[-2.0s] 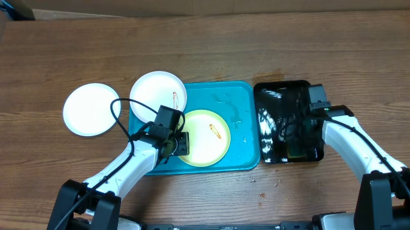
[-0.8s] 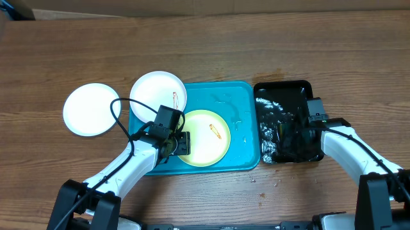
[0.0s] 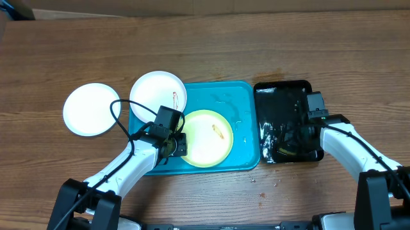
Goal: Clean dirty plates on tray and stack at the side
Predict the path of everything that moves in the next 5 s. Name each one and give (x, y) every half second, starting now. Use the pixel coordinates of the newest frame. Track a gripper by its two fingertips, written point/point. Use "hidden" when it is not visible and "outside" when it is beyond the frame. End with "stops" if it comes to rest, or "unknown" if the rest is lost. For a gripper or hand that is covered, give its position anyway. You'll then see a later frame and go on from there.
green and yellow sponge: (288, 141) (295, 140) (295, 135) (298, 132) (298, 133) (289, 131) hidden hidden hidden hidden hidden
robot's right gripper: (290, 139)/(297, 141) (298, 139)/(298, 140) (296, 132)/(296, 132) (299, 131)/(299, 131) (301, 137)/(301, 137) (288, 130)/(288, 130) (228, 136)/(228, 136) (221, 130)/(221, 130) (221, 132)/(226, 128) (225, 134)/(225, 134) (220, 138)/(220, 138)

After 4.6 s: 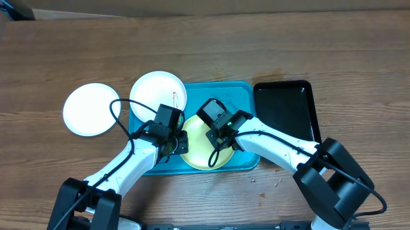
yellow plate: (208, 141) (208, 141) (208, 141) (208, 141) (208, 141) (208, 141) (207, 131) (210, 94) (229, 76) (265, 75) (282, 77)
green and yellow sponge: hidden hidden (219, 130) (218, 136) (214, 135) (232, 117) (289, 123) (290, 134) stops
robot's left gripper: (179, 144)/(179, 144) (179, 144)/(179, 144) (179, 144)/(179, 143) (179, 144)/(179, 144) (179, 144)/(179, 144) (179, 144)/(179, 144) (176, 127)/(176, 127) (178, 93)/(178, 93) (191, 71)/(191, 71) (235, 66)/(235, 66) (261, 63)/(261, 63)
robot's right gripper: (223, 136)/(223, 136) (217, 138)/(217, 138) (223, 123)/(223, 123) (219, 140)/(219, 140) (205, 141)/(205, 141) (234, 117)/(234, 117) (292, 124)/(292, 124) (290, 135)/(297, 137) (301, 98)/(324, 108) (331, 92)/(356, 111) (331, 92)/(356, 111)

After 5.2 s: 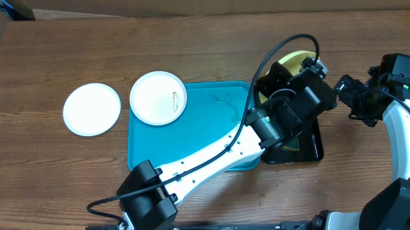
yellow plate: (289, 79) (265, 72) (234, 64) (132, 68) (75, 94) (84, 102) (92, 109) stops
white plate: (158, 98) (158, 98) (158, 98) (158, 98) (158, 98) (158, 98) (158, 98) (158, 98) (158, 98) (164, 99) (180, 113)
robot's left gripper: (275, 62)/(275, 62) (264, 62)/(264, 62) (204, 57)/(204, 57) (85, 88)/(85, 88) (54, 117)/(54, 117) (61, 124)/(61, 123) (74, 121)/(86, 103) (105, 102)/(122, 91) (123, 99)/(139, 93) (136, 106)/(141, 105) (154, 124)/(155, 124)

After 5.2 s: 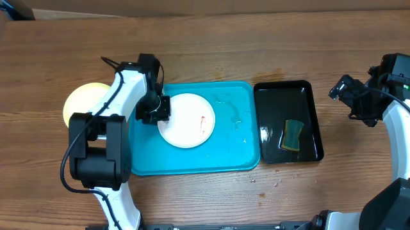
white plate: (186, 120) (187, 120) (191, 120) (194, 123) (194, 122) (194, 122) (194, 122) (194, 122) (194, 122) (195, 118) (195, 116)
robot's left gripper: (156, 124)/(166, 123) (159, 117)/(164, 116) (166, 127)/(166, 126) (167, 128)/(173, 127) (168, 127)/(173, 126) (166, 126)/(177, 123) (166, 121)/(176, 120) (165, 121)/(175, 119) (166, 121)/(172, 120) (170, 120)/(170, 120) (167, 123)/(171, 122)
robot's right gripper: (331, 93)/(356, 111) (331, 93)/(356, 111) (324, 102)/(348, 120) (286, 127)/(312, 133) (290, 145)/(291, 146) (281, 127)/(305, 132) (289, 135)/(290, 135) (275, 132)/(297, 137) (289, 142)/(289, 142) (297, 130)/(297, 130) (298, 130)/(298, 131)

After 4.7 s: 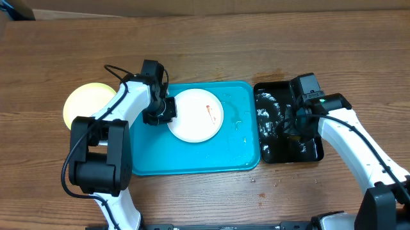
green and yellow sponge: (294, 127) (295, 129) (293, 130) (262, 104) hidden hidden hidden (213, 119) (202, 117) (258, 87) (256, 97)
robot's right gripper: (298, 129)/(298, 129) (297, 132)/(298, 132) (295, 131)/(295, 131) (269, 106)/(269, 106) (218, 109)/(218, 109) (214, 118)/(224, 113) (218, 117)/(221, 116) (216, 121)/(216, 121) (202, 119)/(202, 119) (258, 89)/(258, 90) (259, 100)/(259, 100)

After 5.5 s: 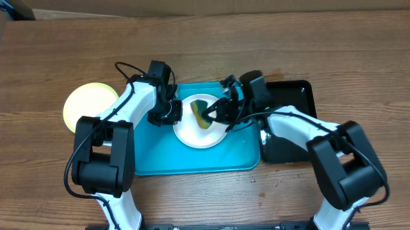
white plate: (201, 121) (202, 121) (202, 121) (202, 121) (200, 109) (232, 93) (258, 81) (279, 73) (286, 75) (253, 80) (199, 61)
green and yellow sponge: (201, 114) (197, 121) (218, 104) (264, 110) (294, 141) stops
robot's left gripper: (176, 123)/(176, 123) (176, 122)/(176, 122) (176, 122)/(176, 122) (176, 122)/(176, 122) (173, 106)/(173, 106) (190, 85)/(191, 85) (239, 75)/(239, 75) (245, 55)/(245, 55) (269, 53)/(269, 53) (242, 64)/(242, 64) (128, 74)/(128, 74)
robot's right gripper: (204, 115)/(204, 115) (200, 123)/(200, 123) (220, 106)/(220, 106) (265, 112)/(265, 112) (292, 138)/(298, 140) (293, 99)/(323, 110) (346, 87)/(375, 106) stops

